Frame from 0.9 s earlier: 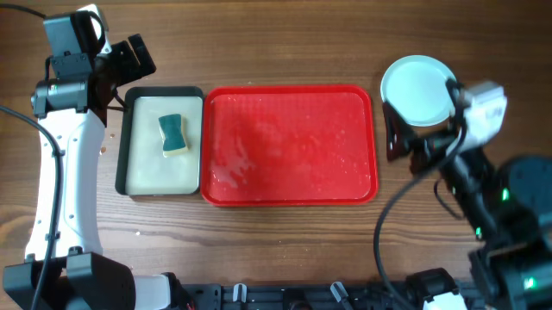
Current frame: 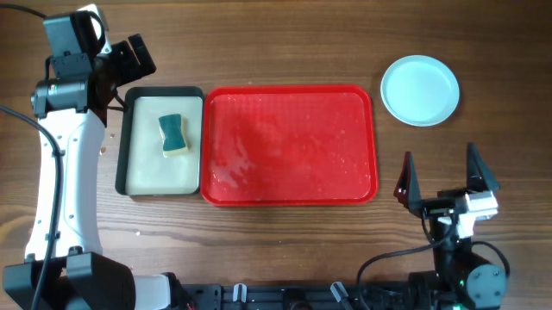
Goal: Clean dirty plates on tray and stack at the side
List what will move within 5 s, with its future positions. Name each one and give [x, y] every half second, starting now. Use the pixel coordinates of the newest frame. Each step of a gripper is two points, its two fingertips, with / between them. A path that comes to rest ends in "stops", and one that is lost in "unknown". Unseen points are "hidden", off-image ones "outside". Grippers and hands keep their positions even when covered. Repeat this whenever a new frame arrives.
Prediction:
robot's left gripper: [100, 66]/[145, 50] [100, 66]/[145, 50] [100, 66]/[145, 50] [100, 66]/[145, 50] [93, 62]/[140, 45] [40, 60]/[105, 43] [30, 110]/[102, 94] [96, 191]/[152, 178] [129, 201]/[180, 199] [128, 180]/[179, 181] [106, 154]/[169, 168]
robot's right gripper: [410, 151]/[469, 143] [388, 161]/[436, 154] stops

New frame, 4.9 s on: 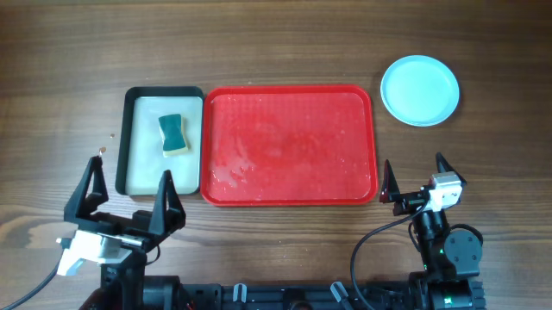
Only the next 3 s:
robot's left gripper: [100, 156]/[164, 169] [123, 149]/[180, 162] [136, 149]/[188, 160] [159, 160]/[202, 165] [154, 164]/[197, 165] [150, 164]/[194, 164] [148, 164]/[192, 164]

